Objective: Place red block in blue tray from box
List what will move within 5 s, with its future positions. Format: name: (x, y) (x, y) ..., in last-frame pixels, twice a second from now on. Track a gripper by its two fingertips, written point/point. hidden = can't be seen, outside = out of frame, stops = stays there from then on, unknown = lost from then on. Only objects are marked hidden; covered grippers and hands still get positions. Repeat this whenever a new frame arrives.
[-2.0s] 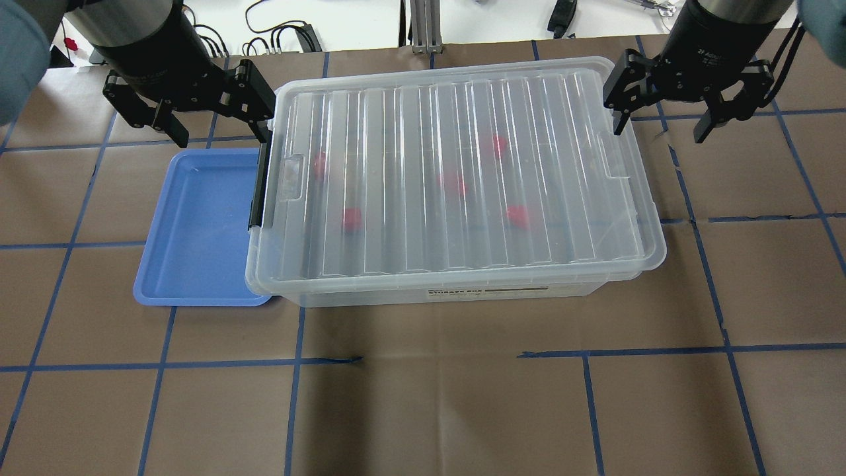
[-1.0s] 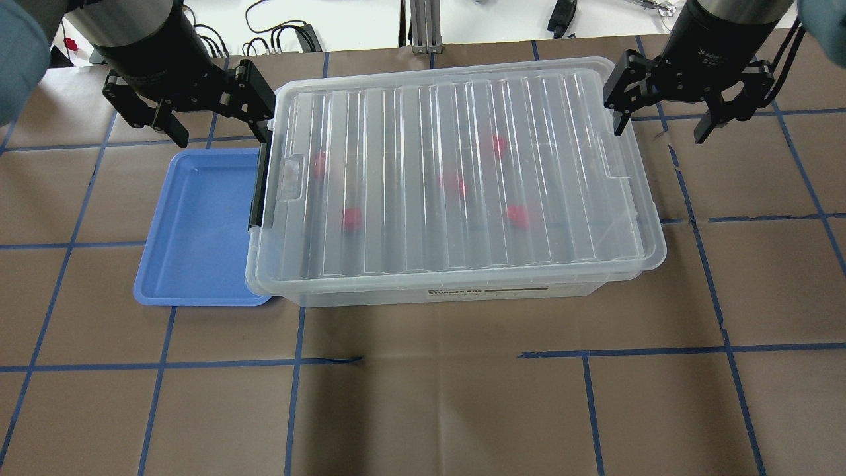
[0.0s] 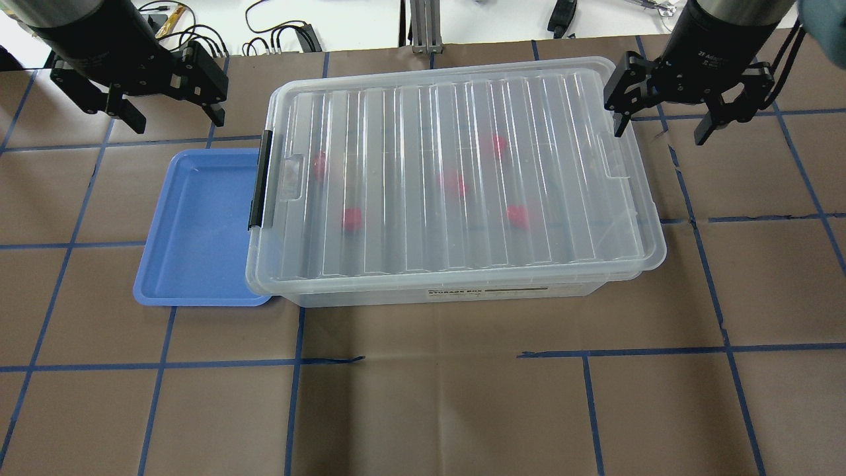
clear plastic box lid: (452, 169) (452, 169) (452, 169) (452, 169) (452, 169) (452, 169) (452, 169) (452, 169) (459, 168) (491, 167) (538, 167)
robot's left gripper: (151, 128)/(224, 122) (175, 132)/(248, 128) (185, 134)/(257, 131) (185, 138)/(257, 135) (184, 134)/(256, 130) (183, 134)/(256, 130) (184, 137)/(257, 134) stops
robot's right gripper: (619, 133)/(693, 140) (619, 133)/(693, 141) (619, 135)/(693, 143) (626, 132)/(700, 140) (660, 121)/(730, 125) (647, 130)/(708, 129) (631, 165)/(687, 159) (629, 174)/(683, 168) (635, 168)/(689, 161) (662, 167)/(717, 158) (718, 169)/(774, 159)

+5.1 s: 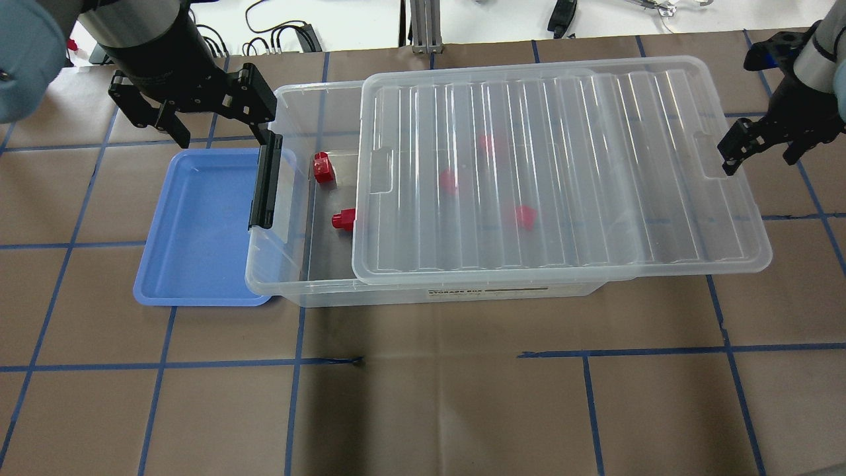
clear plastic box lid: (547, 167) (577, 165) (586, 165) stops
robot's left gripper: (190, 142)/(262, 139) (212, 154)/(279, 150) (237, 161)/(300, 160) (266, 164)/(308, 194) (290, 175)/(293, 226) (308, 189)/(300, 240) (317, 188)/(314, 236) (327, 189)/(327, 233) (334, 190)/(334, 232) (346, 196)/(347, 236) (351, 209)/(351, 232)
robot's right gripper: (727, 170)/(784, 160) (771, 168)/(832, 158) (772, 145)/(841, 139) (750, 135)/(825, 136) stops

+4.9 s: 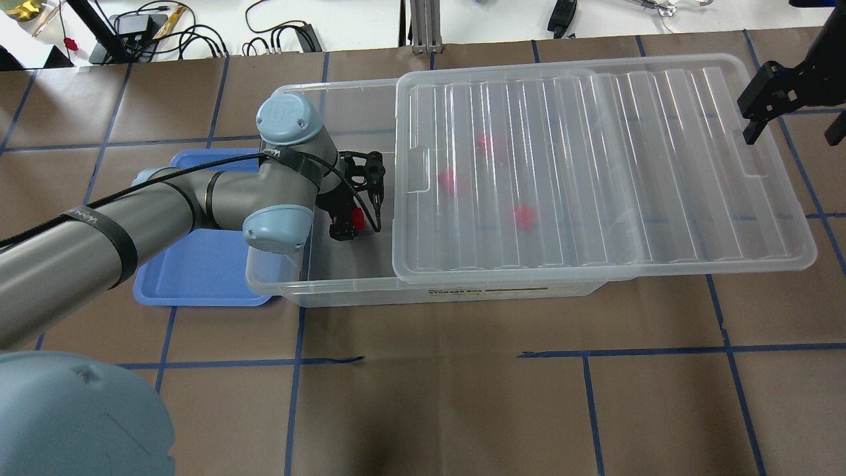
clear plastic box lid: (586, 165) (586, 165) (586, 165) (586, 165) (586, 165) (586, 165) (586, 165) (586, 165) (571, 165) (540, 165) (504, 166)
red block: (349, 219) (312, 194) (274, 169) (197, 174) (193, 209) (211, 229) (216, 233) stops
robot's left gripper: (351, 207)/(351, 234) (338, 200)/(339, 216) (299, 163)/(299, 181) (197, 165)/(197, 183) (192, 199)/(191, 216) (215, 221)/(213, 236) (216, 215)/(213, 240) (189, 183)/(187, 227) (167, 143)/(165, 192) (163, 137)/(186, 180) (161, 141)/(222, 154)
robot's right gripper: (750, 140)/(827, 141) (750, 140)/(827, 141) (751, 140)/(827, 141) (751, 140)/(827, 140) (750, 139)/(826, 140) (763, 129)/(835, 124) (843, 148)/outside (823, 175)/outside (777, 177)/(837, 179) (741, 176)/(800, 177) (701, 179)/(759, 179)

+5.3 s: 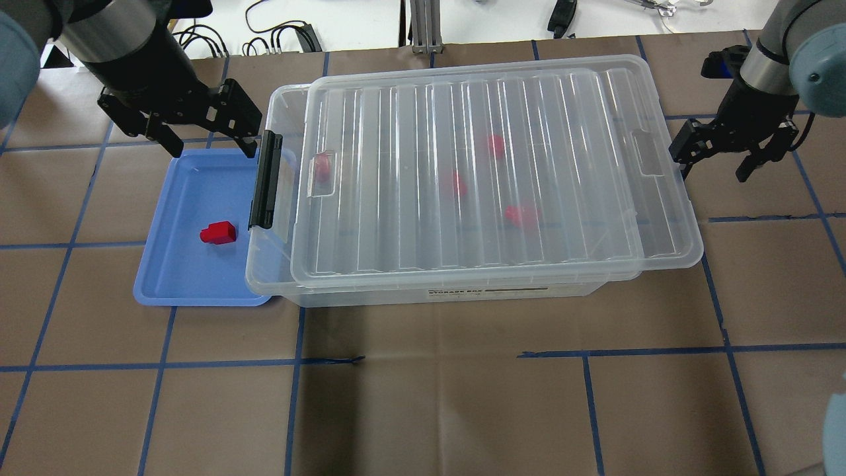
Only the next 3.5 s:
clear plastic box lid: (486, 167) (460, 167) stops
robot's left gripper: (182, 151)/(249, 152) (202, 162)/(272, 156) (202, 158)/(272, 153) (205, 147)/(274, 141) stops
robot's right gripper: (681, 178)/(738, 178) (652, 182)/(707, 184) (668, 150)/(727, 149) (695, 106)/(767, 106) (616, 109)/(690, 113) (597, 115)/(670, 119) stops

